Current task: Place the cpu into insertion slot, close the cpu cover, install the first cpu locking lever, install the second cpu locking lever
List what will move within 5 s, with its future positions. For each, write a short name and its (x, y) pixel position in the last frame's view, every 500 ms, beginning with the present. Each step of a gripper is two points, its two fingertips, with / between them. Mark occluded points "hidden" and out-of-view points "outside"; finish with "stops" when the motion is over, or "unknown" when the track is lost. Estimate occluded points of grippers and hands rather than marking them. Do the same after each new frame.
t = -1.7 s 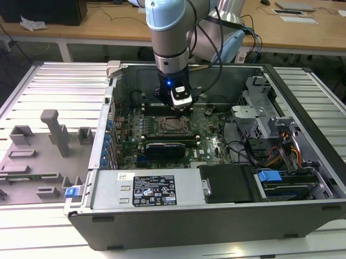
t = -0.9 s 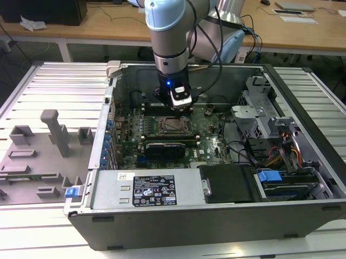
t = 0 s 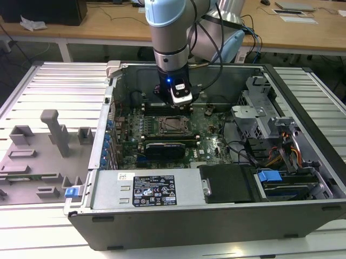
gripper: (179, 113)/(179, 113) (179, 111)/(179, 111) (180, 109)/(179, 109) (179, 109)/(179, 109) (177, 110)/(177, 110) (175, 113)/(175, 113) (175, 113)/(174, 113) (174, 114)/(174, 114) (173, 117)/(173, 117) (173, 120)/(172, 120) (172, 121)/(172, 121)

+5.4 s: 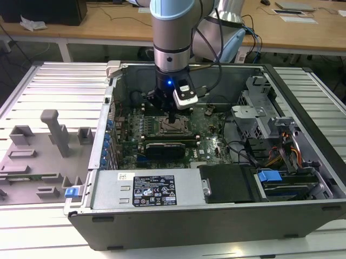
gripper: (172, 122)/(172, 121) (172, 122)/(172, 122) (174, 122)/(173, 122) (174, 120)/(174, 120) (174, 116)/(174, 116) stops

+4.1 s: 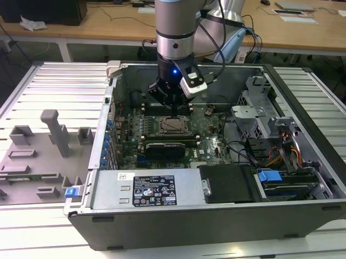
gripper: (174, 115)/(174, 115) (175, 112)/(174, 112) (175, 115)/(174, 115) (174, 118)/(174, 118) (174, 122)/(173, 122) (173, 124)/(173, 124) (172, 124)/(172, 124) (171, 125)/(171, 125) (170, 127)/(170, 127) (169, 128)/(168, 128) (167, 129)/(167, 129)

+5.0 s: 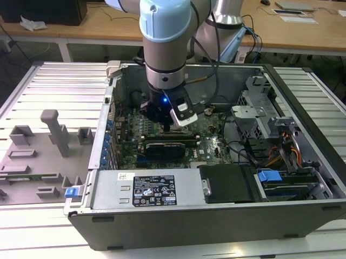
gripper: (167, 129)/(167, 129) (166, 131)/(166, 131) (165, 132)/(165, 132) (164, 133)/(164, 133) (162, 133)/(162, 133) (162, 134)/(162, 134) (160, 134)/(160, 134) (160, 133)/(159, 133) (159, 133)/(158, 133) (159, 132)/(158, 132) (159, 127)/(159, 127)

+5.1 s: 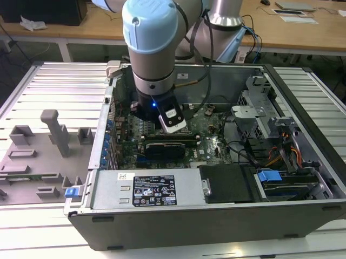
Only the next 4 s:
gripper: (159, 127)/(159, 127) (159, 128)/(159, 128) (160, 128)/(160, 128) (168, 128)/(168, 128) (175, 127)/(174, 127) (176, 125)/(175, 125) (175, 122)/(175, 122) stops

